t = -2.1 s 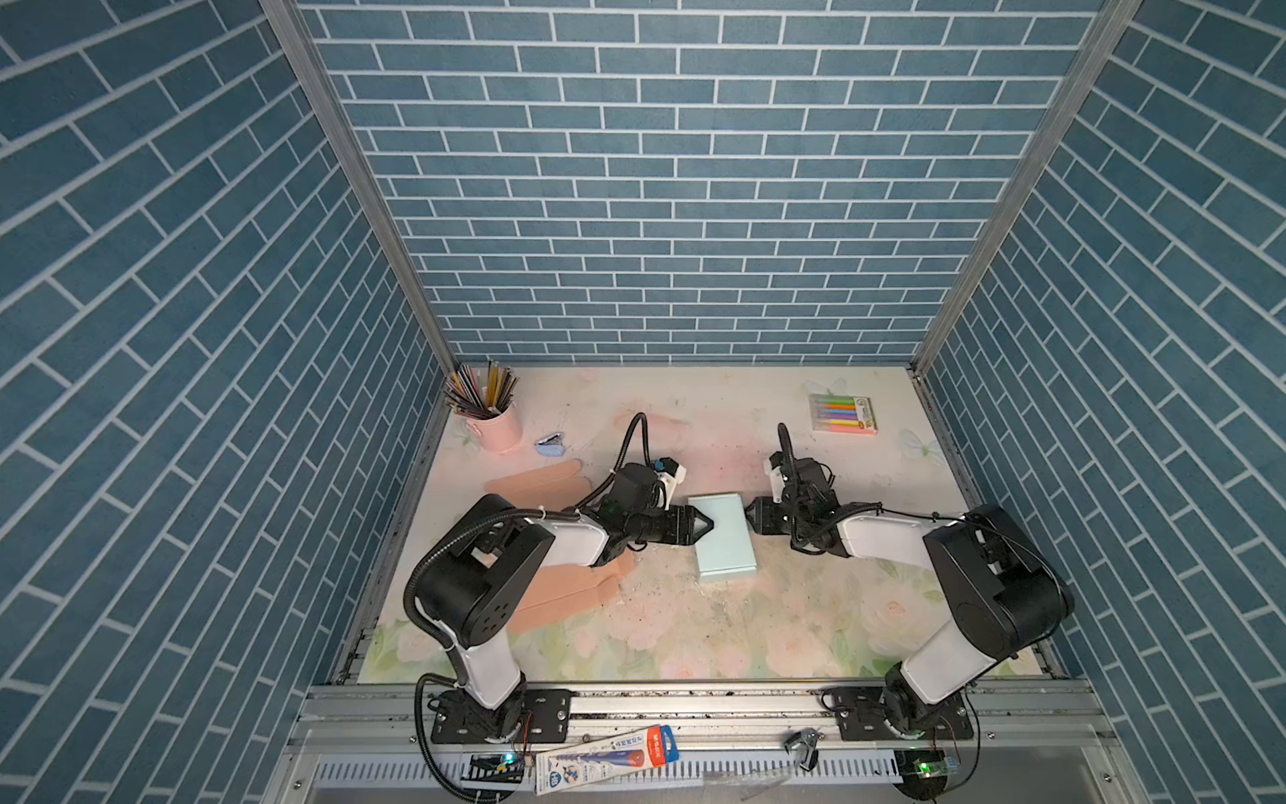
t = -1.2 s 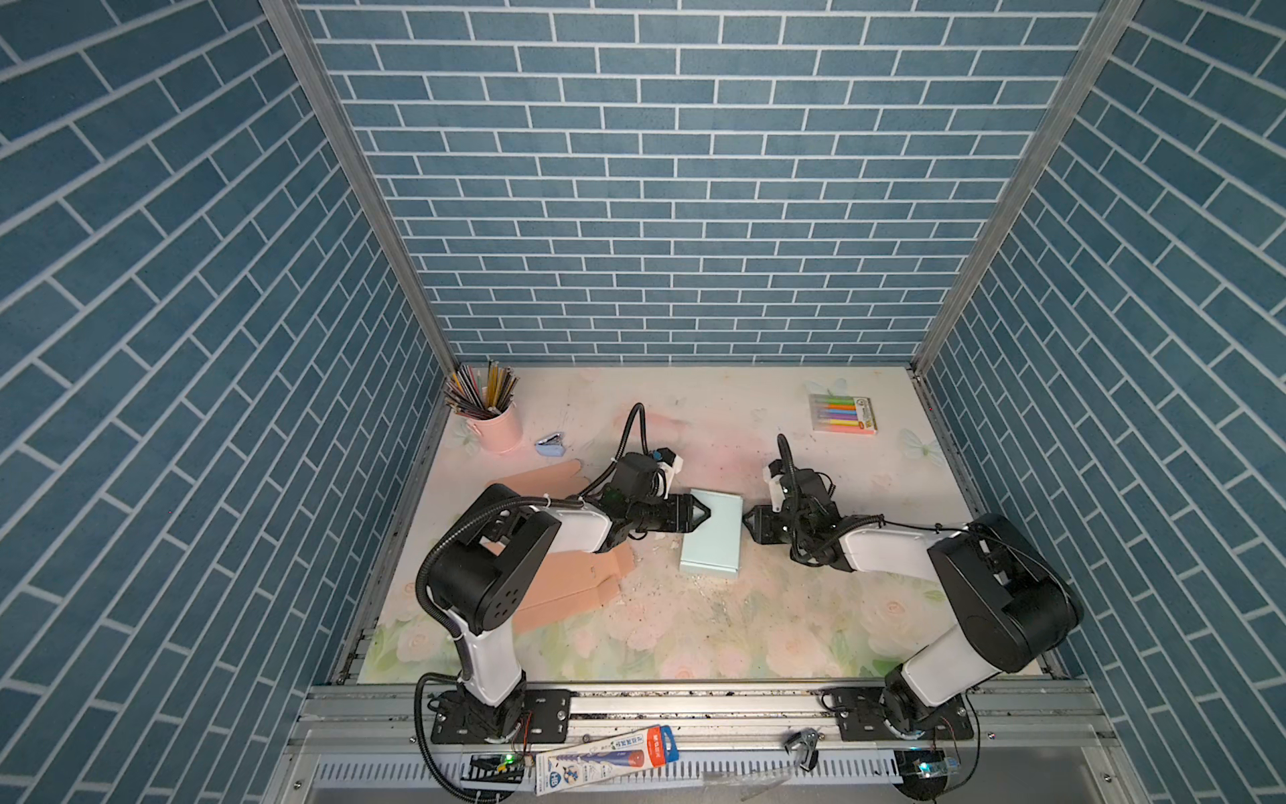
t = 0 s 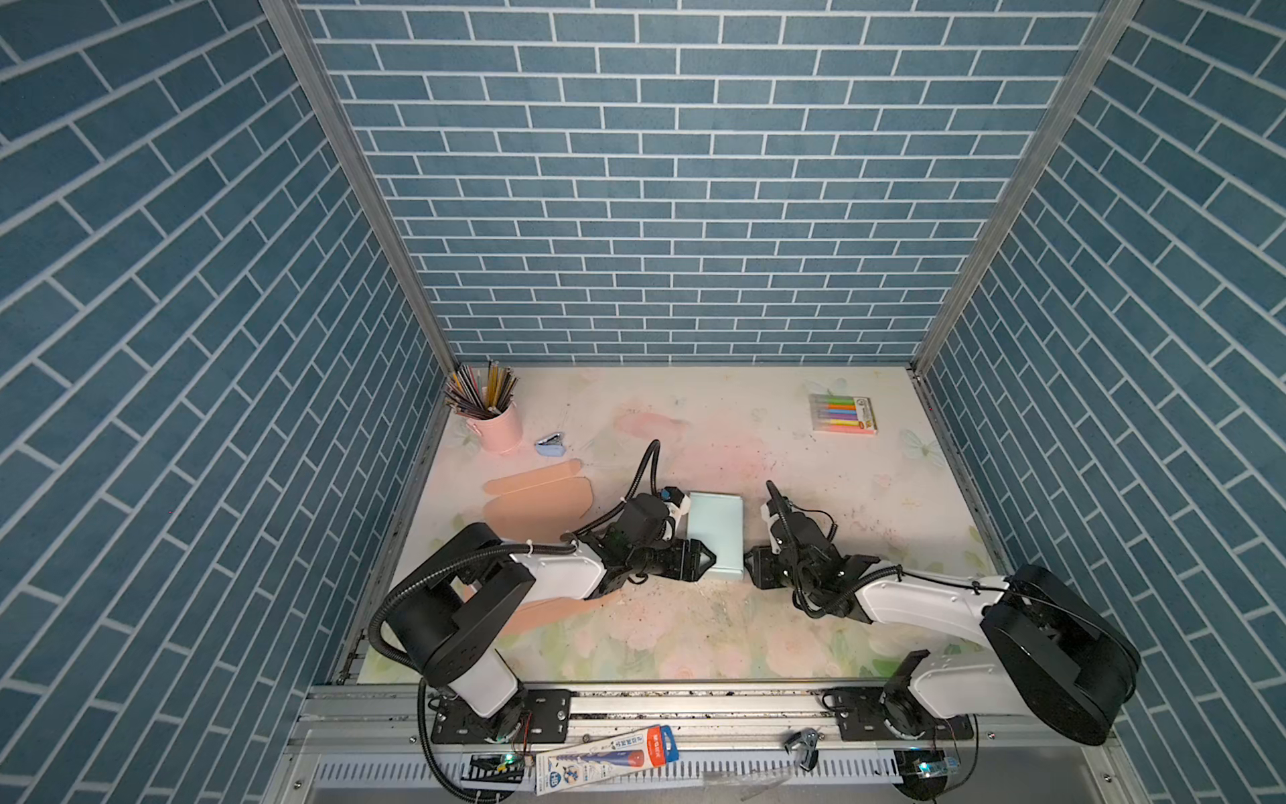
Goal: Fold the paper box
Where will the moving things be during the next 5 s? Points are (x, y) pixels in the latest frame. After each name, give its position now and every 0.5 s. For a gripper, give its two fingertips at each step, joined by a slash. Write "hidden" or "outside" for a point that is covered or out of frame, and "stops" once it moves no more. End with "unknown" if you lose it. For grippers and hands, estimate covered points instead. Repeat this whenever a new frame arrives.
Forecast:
light blue paper box: (715, 535) (717, 537) (719, 537) (719, 537) (720, 536) (721, 535) (719, 521) (719, 506) (719, 485) (719, 458) (720, 438)
robot's left gripper: (688, 556)/(716, 561) (690, 557)/(718, 561) (683, 544)/(710, 548) (685, 559)/(715, 572) (712, 583)/(740, 600) (717, 581)/(745, 593) (706, 562)/(733, 569) (692, 536)/(718, 540) (685, 500)/(711, 501) (685, 465)/(710, 464) (687, 440)/(711, 437)
robot's right gripper: (743, 560)/(760, 559) (744, 564)/(761, 563) (749, 570)/(767, 569) (753, 525)/(776, 524) (723, 484)/(750, 482) (714, 490)/(737, 488) (723, 499)/(745, 497) (734, 506)/(758, 503) (733, 497)/(757, 495) (731, 464)/(754, 464) (733, 440)/(754, 443)

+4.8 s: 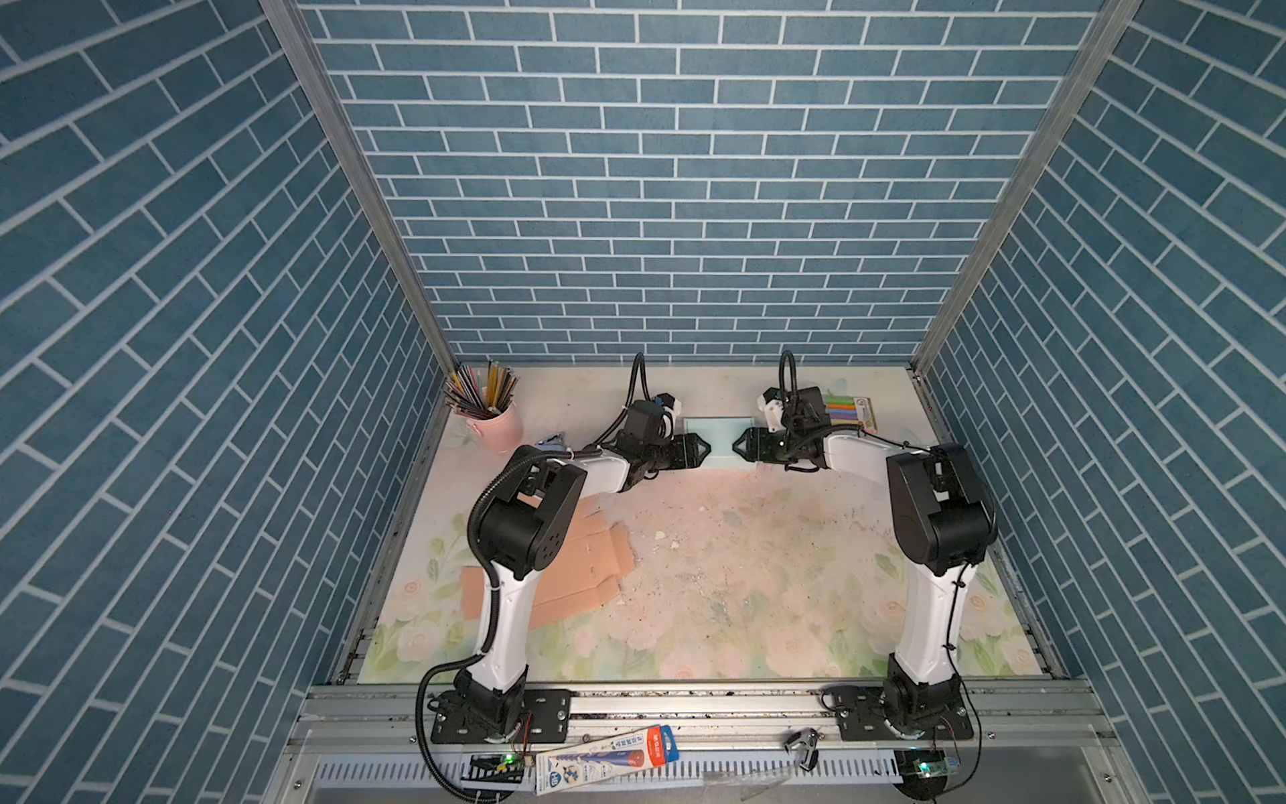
robot's left gripper: (687, 450)/(711, 448) (688, 435)/(711, 432) (689, 433)/(712, 428) (675, 445)/(700, 439) (652, 444)/(682, 444) (627, 482)/(659, 484) (607, 503)/(643, 504) (591, 502)/(629, 502) stops
robot's right gripper: (732, 447)/(754, 449) (734, 434)/(754, 436) (730, 430)/(757, 434) (737, 433)/(766, 438) (734, 460)/(768, 460) (707, 503)/(742, 494) (671, 538)/(701, 527) (629, 555)/(651, 546) (621, 558)/(638, 552) (620, 555)/(628, 552) (623, 554)/(626, 554)

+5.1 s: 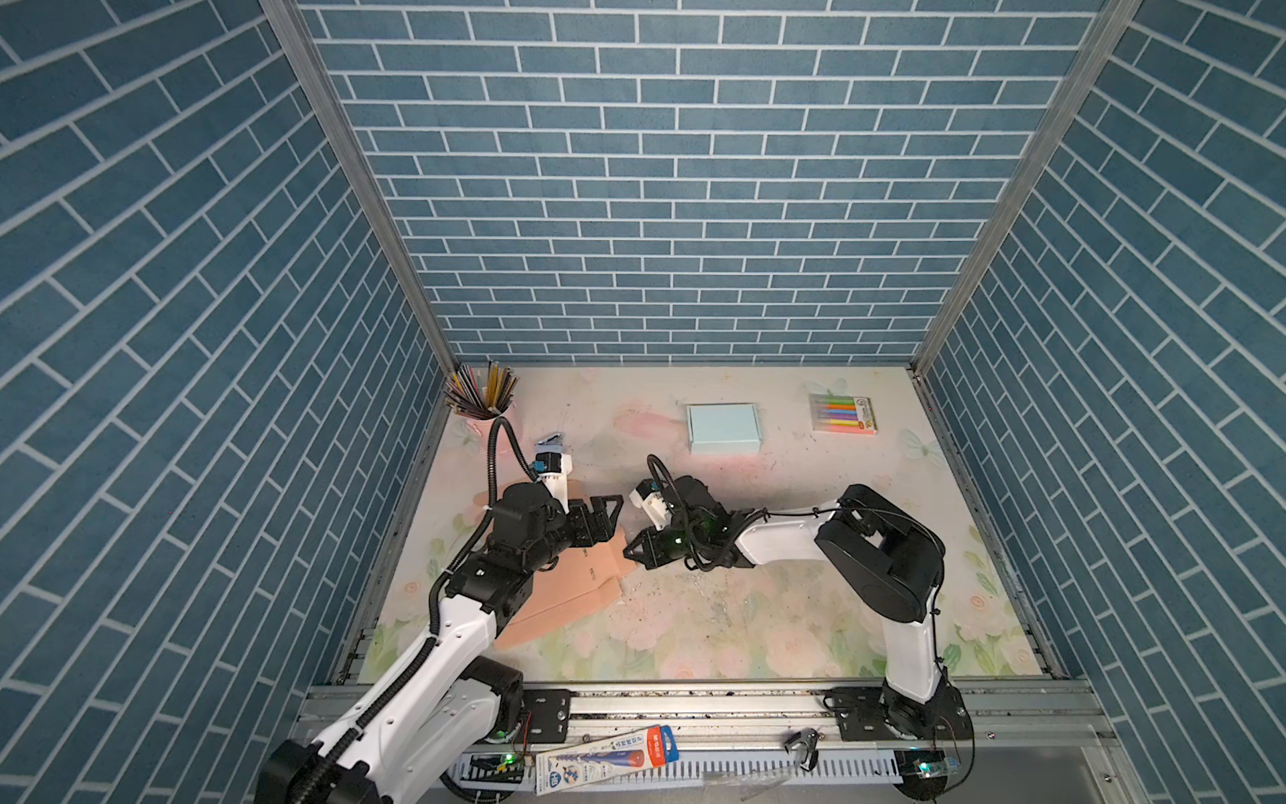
peach cardboard box blank: (547, 551) (551, 555) (604, 545) (637, 546) (643, 547) (643, 547) (643, 547) (644, 545) (652, 537) stops
robot's left gripper: (585, 502)/(621, 499) (585, 506)/(621, 503) (590, 509)/(626, 507) (594, 515)/(629, 513) (601, 515)/(634, 513) (606, 516)/(638, 514) (606, 516)/(638, 514) (607, 516)/(639, 514) (607, 516)/(639, 514) (606, 518)/(638, 516) (600, 537)/(636, 535)
robot's right gripper: (624, 554)/(625, 554) (629, 553)/(630, 552) (690, 539)/(691, 538) (729, 540)/(736, 538) (739, 541)/(759, 535) (732, 581)/(747, 578) (719, 584)/(728, 582) (716, 584)/(719, 583) (718, 577)/(719, 577) (736, 553)/(737, 553) (735, 554)/(749, 549)

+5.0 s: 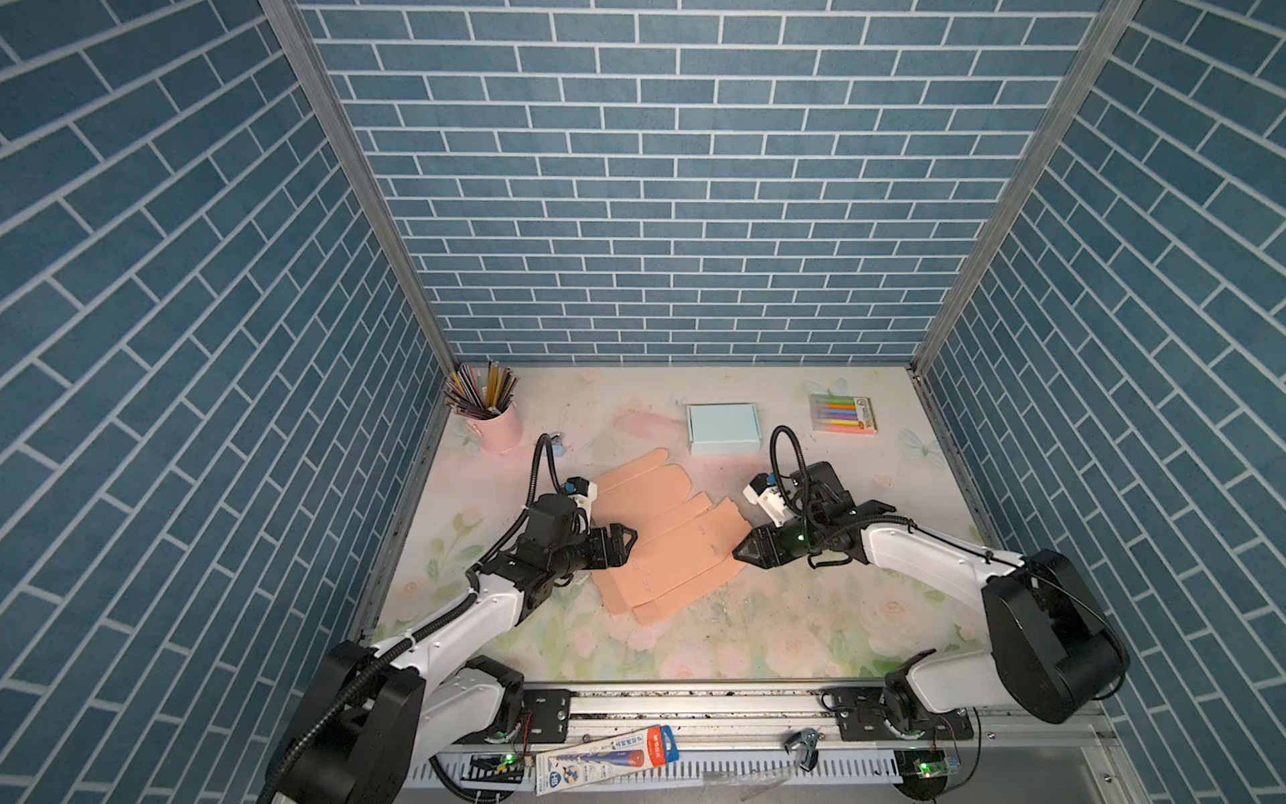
peach cardboard box blank: (661, 533) (661, 533) (661, 533) (669, 535) (679, 536) stops
robot's left gripper: (600, 537)/(636, 535) (605, 554)/(641, 554) (609, 564)/(645, 565) (630, 579)/(667, 585) (675, 593)/(711, 604) (704, 599)/(740, 613) (700, 590)/(735, 604) (681, 559)/(716, 570) (671, 560)/(705, 570) stops
robot's right gripper: (735, 555)/(749, 549) (744, 551)/(762, 546) (745, 548)/(763, 544) (761, 558)/(780, 557) (775, 552)/(794, 555) (783, 547)/(803, 551) (776, 554)/(794, 559) (769, 568)/(783, 576) (765, 565)/(774, 572) stops

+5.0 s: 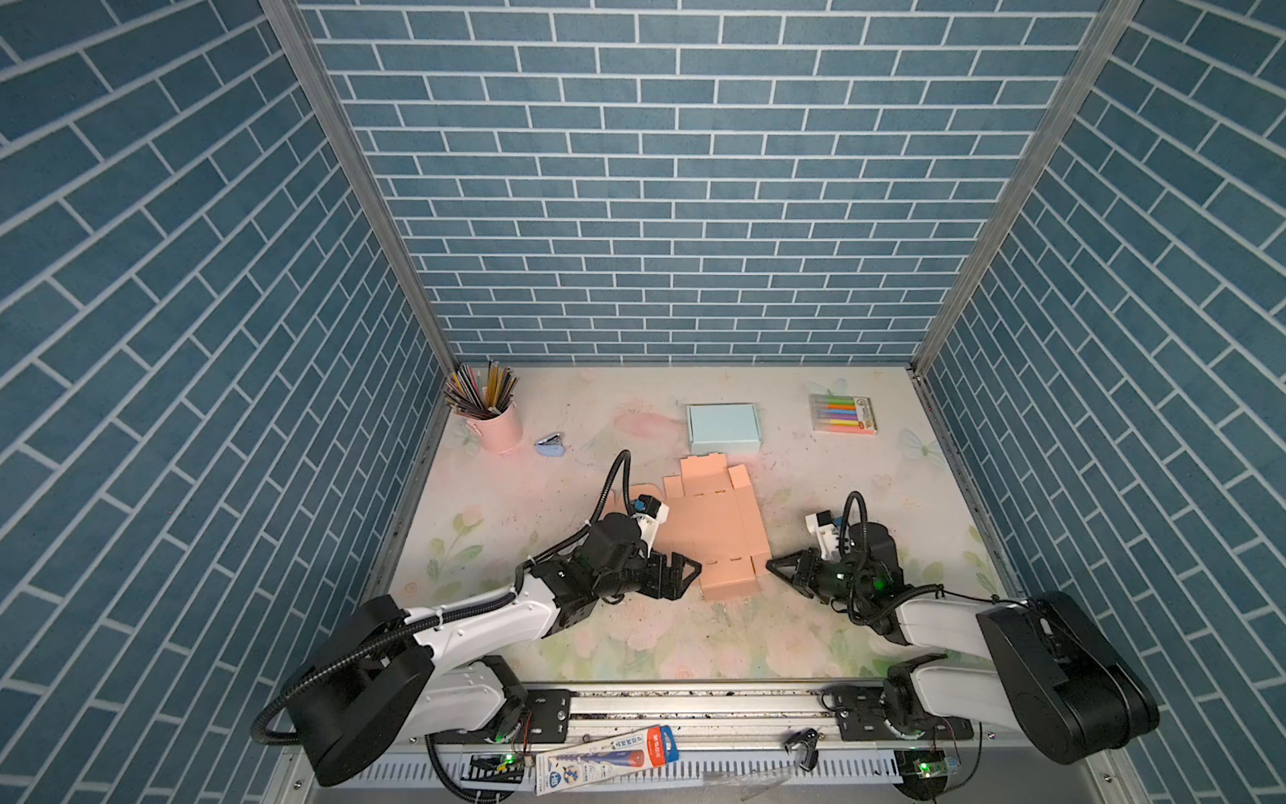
peach cardboard box blank: (687, 531) (691, 535) (693, 539) (693, 539) (693, 539) (693, 539) (693, 539) (693, 539) (691, 539) (693, 544) (693, 560)
robot's left gripper: (665, 559)/(700, 569) (662, 559)/(696, 567) (664, 564)/(698, 571) (666, 561)/(699, 569) (666, 561)/(698, 569) (666, 561)/(699, 569) (666, 561)/(699, 569) (666, 561)/(699, 569) (665, 562)/(698, 570) (660, 561)/(690, 568) (698, 503)/(700, 503)
robot's right gripper: (767, 565)/(769, 567) (771, 573)/(773, 574) (772, 577)/(775, 580) (775, 562)/(785, 569) (775, 535)/(789, 542) (763, 525)/(777, 531) (749, 523)/(762, 527) (749, 520)/(757, 524) (750, 524)/(752, 525) (755, 526)/(756, 527) (759, 542)/(759, 542)

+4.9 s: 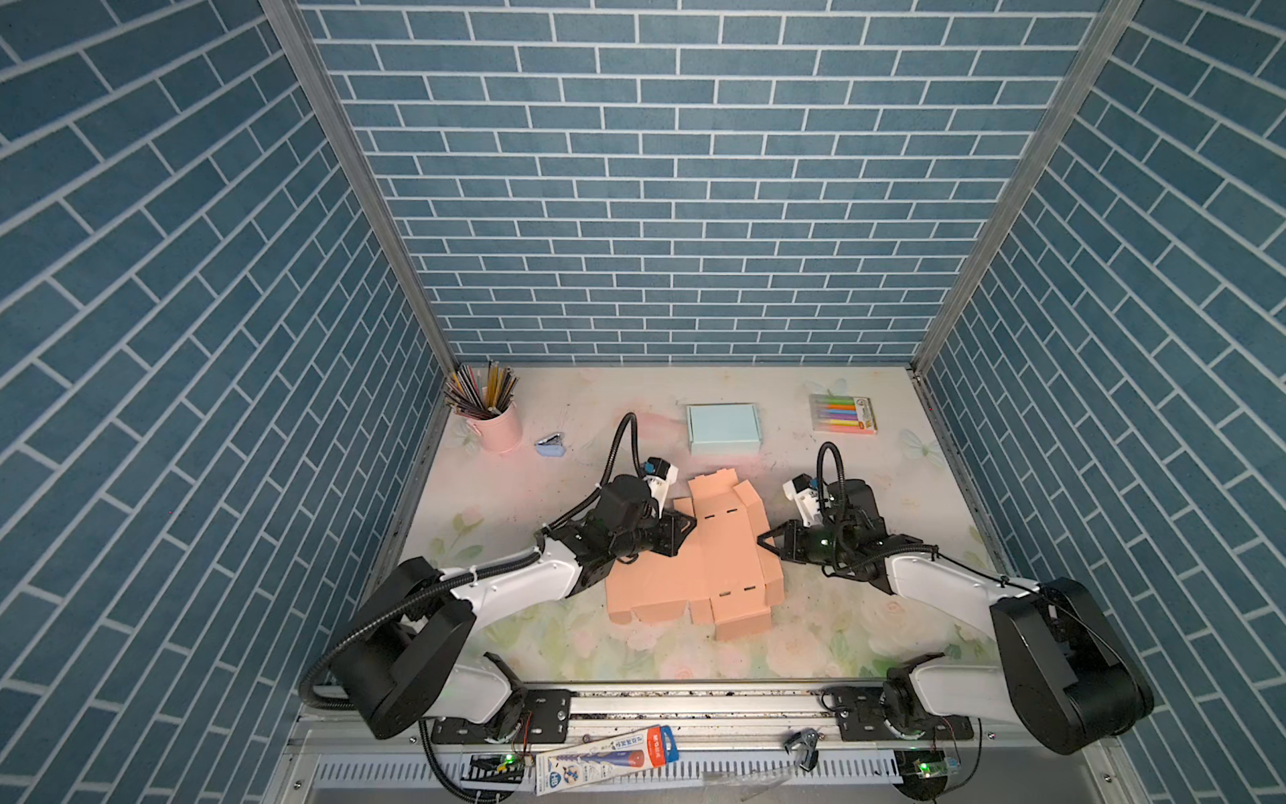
robot's left gripper: (688, 520)/(696, 522) (714, 476)/(715, 476) (728, 473)/(729, 473) (736, 479)/(736, 479) (738, 480)/(738, 481) (738, 493)/(739, 493) (744, 514)/(744, 514) (699, 509)/(699, 509) (672, 495)/(673, 495) (675, 503)/(675, 503) (682, 510)/(683, 510)

